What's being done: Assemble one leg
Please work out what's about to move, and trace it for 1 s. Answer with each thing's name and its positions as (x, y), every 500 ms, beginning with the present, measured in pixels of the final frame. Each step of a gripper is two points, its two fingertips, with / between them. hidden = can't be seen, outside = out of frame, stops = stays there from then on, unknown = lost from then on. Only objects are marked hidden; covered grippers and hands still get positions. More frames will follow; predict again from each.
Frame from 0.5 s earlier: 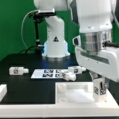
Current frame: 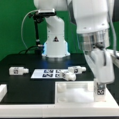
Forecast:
gripper: (99, 83)/(102, 87) (102, 83)/(101, 87) (103, 81)/(101, 89)

